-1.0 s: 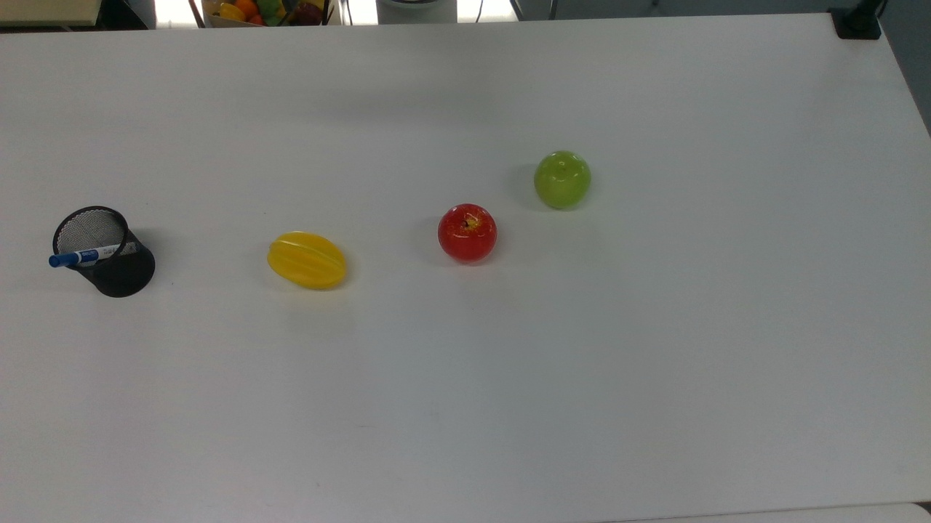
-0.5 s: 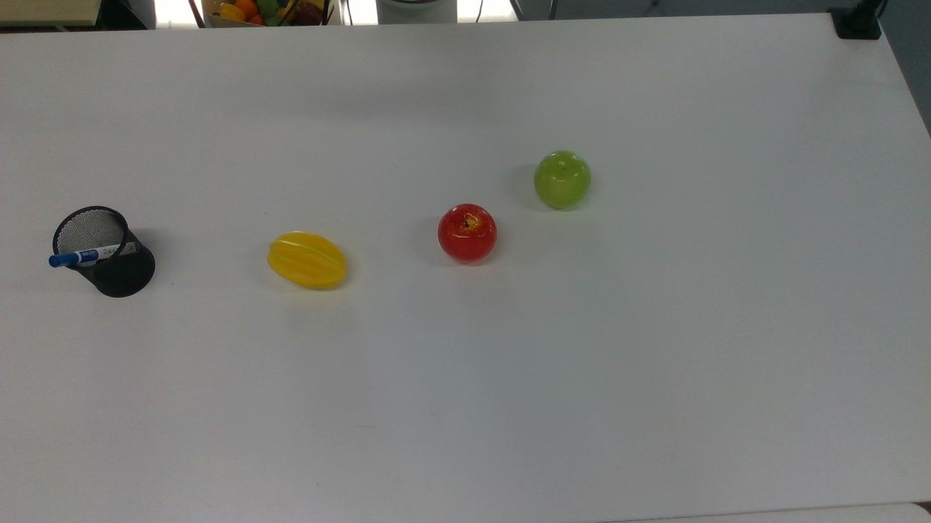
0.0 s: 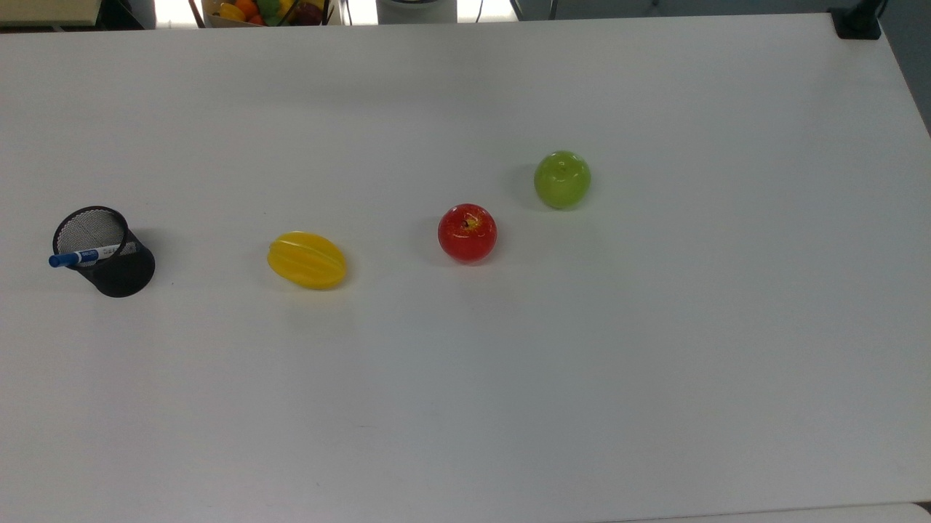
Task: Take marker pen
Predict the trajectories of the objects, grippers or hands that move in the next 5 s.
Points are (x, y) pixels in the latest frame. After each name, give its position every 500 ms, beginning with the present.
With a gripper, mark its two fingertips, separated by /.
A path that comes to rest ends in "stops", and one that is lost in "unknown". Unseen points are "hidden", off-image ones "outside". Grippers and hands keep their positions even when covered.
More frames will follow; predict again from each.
blue and white marker pen: (96, 254) (96, 254) (96, 254) (96, 254) (96, 254) (96, 254) (96, 254) (95, 253) (93, 251) (85, 251) (73, 225)
gripper: outside (83, 36)/(144, 58) (23, 128)/(73, 157) (22, 196)/(66, 228) (29, 229)/(69, 258) (32, 246)/(62, 267) (33, 254)/(59, 272) (39, 259)/(57, 271) (43, 262)/(54, 269) (35, 262)/(46, 269) outside

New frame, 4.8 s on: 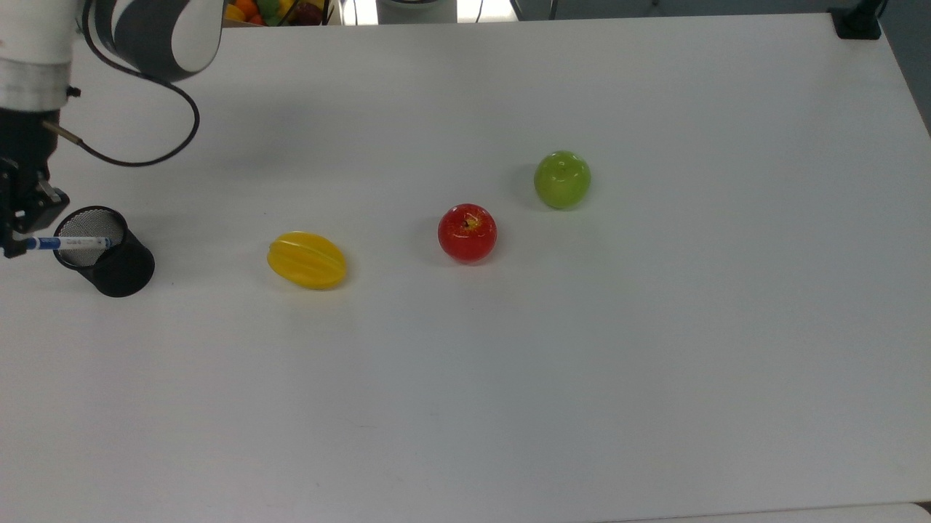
blue and white marker pen: (64, 243) (86, 200) (153, 165) (271, 159) (363, 163) (388, 193) (389, 231) (390, 248) stops
gripper: (3, 248)/(15, 255) outside (101, 176)/(116, 182) (269, 195)/(284, 198) (359, 214)/(373, 214) (382, 244)/(395, 244) (378, 288)/(393, 289) (363, 305)/(408, 311) (328, 252)/(398, 264) (278, 96)/(352, 110) (274, 44)/(347, 52)

